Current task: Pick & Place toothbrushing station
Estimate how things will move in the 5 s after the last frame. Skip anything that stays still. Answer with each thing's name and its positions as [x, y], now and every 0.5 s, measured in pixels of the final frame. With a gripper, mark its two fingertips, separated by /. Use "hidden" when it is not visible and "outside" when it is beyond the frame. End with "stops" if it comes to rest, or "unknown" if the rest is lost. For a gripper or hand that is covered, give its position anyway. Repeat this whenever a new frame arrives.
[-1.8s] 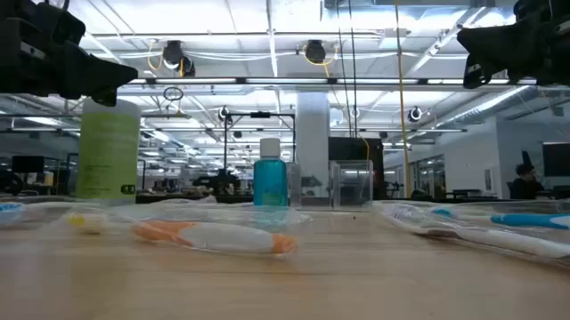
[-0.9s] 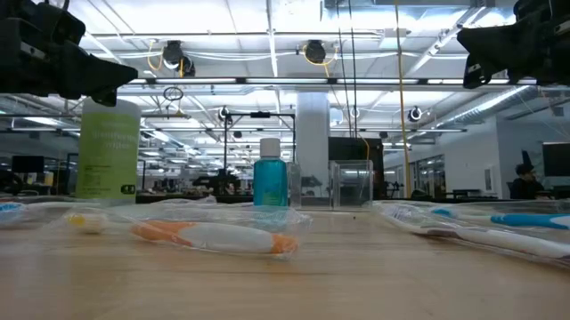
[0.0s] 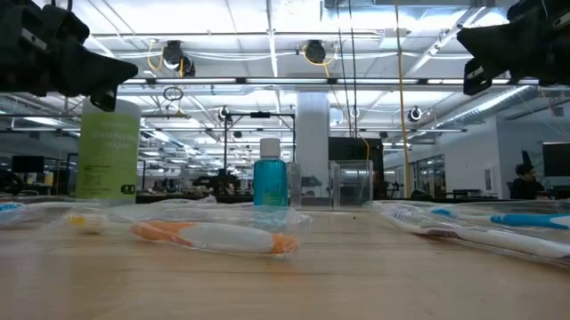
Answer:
wrapped orange toothbrush: [55, 211] [55, 211] [55, 211] [55, 211] [55, 211] [55, 211] [54, 211] [59, 202] [112, 159] [194, 98] [265, 63]
robot's left gripper: [137, 70]/[135, 68] [133, 34]/[131, 31] [158, 34]/[156, 31] [147, 90]/[146, 86] [93, 150]/[93, 139] [53, 197]/[57, 194] [48, 215]/[51, 216] [56, 213]/[56, 213] [162, 133]/[163, 132] outside [266, 33]/[267, 32]
robot's right gripper: [458, 46]/[457, 46] [445, 33]/[444, 34] [430, 30]/[427, 35] [419, 38]/[413, 51] [420, 37]/[413, 50] [419, 38]/[412, 51] [419, 38]/[412, 51] [414, 49]/[411, 60] stops

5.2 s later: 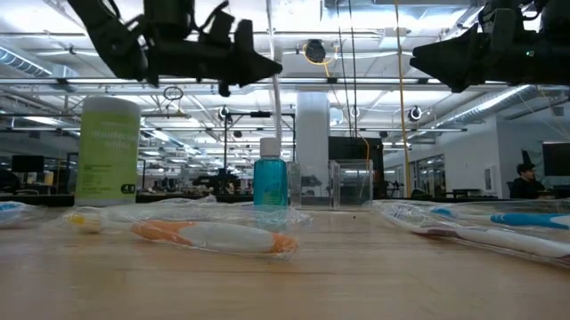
wrapped orange toothbrush: [276, 91] [278, 133] [278, 151] [278, 154] [278, 154] [278, 154] [280, 156] [285, 160] [291, 165] stops
robot's left gripper: [282, 68]/[283, 68] [287, 110]/[287, 110] [282, 124]/[287, 119] [272, 92]/[282, 84] [240, 70]/[248, 61] [234, 66]/[235, 55] [233, 65]/[229, 50] [233, 64]/[229, 49] [232, 65]/[228, 50] [232, 64]/[228, 49] [238, 51]/[234, 36]
robot's right gripper: [413, 53]/[410, 63] [413, 53]/[410, 63] [413, 53]/[410, 63] [413, 53]/[410, 63] [413, 53]/[410, 62] [416, 38]/[405, 52] [391, 31]/[379, 48] [326, 49]/[318, 63] [285, 88]/[280, 105] [263, 127]/[263, 138] [264, 131]/[265, 141]

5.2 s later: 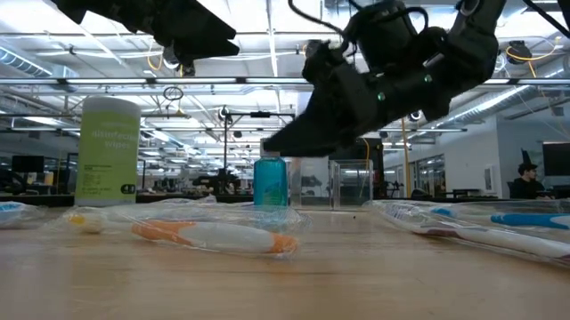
blue mouthwash bottle: [270, 178] [270, 178] [270, 178] [270, 179] [269, 179] [268, 179] [269, 178] [269, 159] [283, 107] [317, 139] [327, 162]
robot's left gripper: [239, 50]/[235, 34] [238, 52]/[234, 37] [238, 53]/[233, 37] [236, 55]/[233, 39] [235, 59]/[231, 43] [234, 61]/[230, 46] [234, 61]/[230, 45] [210, 46]/[205, 27] [195, 37]/[190, 16] stops
robot's right gripper: [264, 145]/[265, 153] [251, 156]/[252, 160] [261, 107]/[261, 111] [269, 111]/[269, 116] [249, 134]/[253, 147] [255, 149]/[257, 157] [255, 151]/[256, 155] [256, 145]/[258, 149] [283, 86]/[286, 90] [311, 123]/[315, 125] [320, 150]/[323, 151]

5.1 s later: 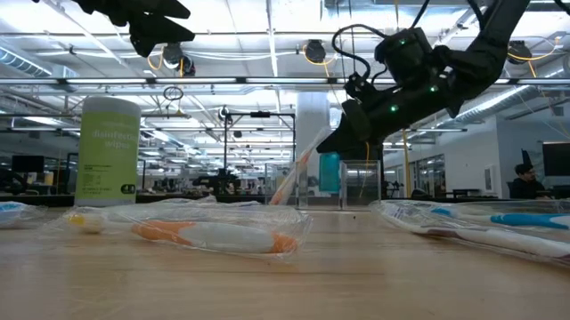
blue mouthwash bottle: [330, 166] [327, 172] [324, 178] [322, 182] stops
wrapped green toothbrush: [429, 211] [429, 211] [429, 211] [429, 211] [429, 211] [429, 211] [429, 211] [429, 211] [423, 202] [405, 161] [376, 97]
robot's left gripper: [195, 37]/[190, 15] [195, 37]/[190, 16] [195, 37]/[190, 16] [195, 37]/[190, 16] [197, 45]/[193, 24] [203, 51]/[200, 30] [204, 44]/[199, 21] stops
robot's right gripper: [319, 151]/[322, 153] [315, 164]/[320, 166] [312, 156]/[319, 159] [315, 95]/[317, 104] [371, 111]/[363, 124] [401, 173]/[408, 175] [402, 206]/[409, 206] [402, 209]/[406, 210] [401, 199]/[401, 199] [392, 146]/[392, 146] [368, 73]/[368, 73]

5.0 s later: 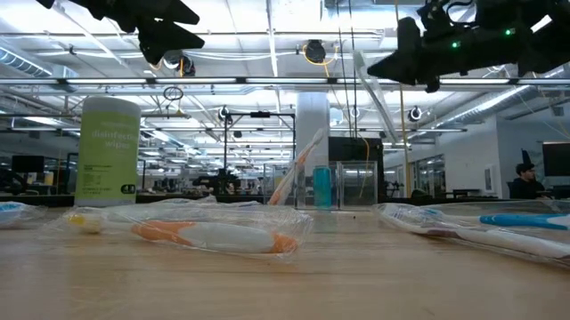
wrapped green toothbrush: [376, 97] [355, 113] [341, 104] [351, 134] [357, 153] [354, 159] stops
robot's left gripper: [204, 44]/[199, 21] [210, 32]/[204, 9] [210, 31]/[205, 8] [210, 30]/[204, 8] [210, 31]/[204, 8] [204, 46]/[200, 23] [189, 111]/[198, 99] [191, 167]/[205, 162] [189, 202]/[206, 199] [187, 209]/[197, 208] [190, 210]/[192, 209]
robot's right gripper: [368, 73]/[368, 73] [348, 90]/[348, 90] [336, 81]/[336, 81] [338, 114]/[338, 114] [352, 132]/[353, 132] [349, 128]/[357, 130] [345, 68]/[354, 75] [345, 74]/[354, 80] stops

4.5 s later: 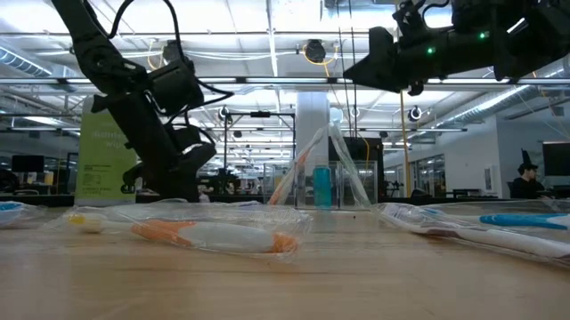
wrapped purple toothbrush: [174, 204] [175, 204] [220, 154] [246, 83] [274, 109] [296, 135] [291, 159] [288, 163] stops
robot's left gripper: [187, 209]/[197, 208] [190, 210]/[192, 209] [250, 141]/[250, 141] [258, 59]/[258, 58] [298, 82]/[298, 82] [306, 120]/[306, 120] [307, 138]/[307, 138] [301, 144]/[303, 144] [295, 141]/[306, 139] [279, 95]/[289, 90] [229, 69]/[230, 56]

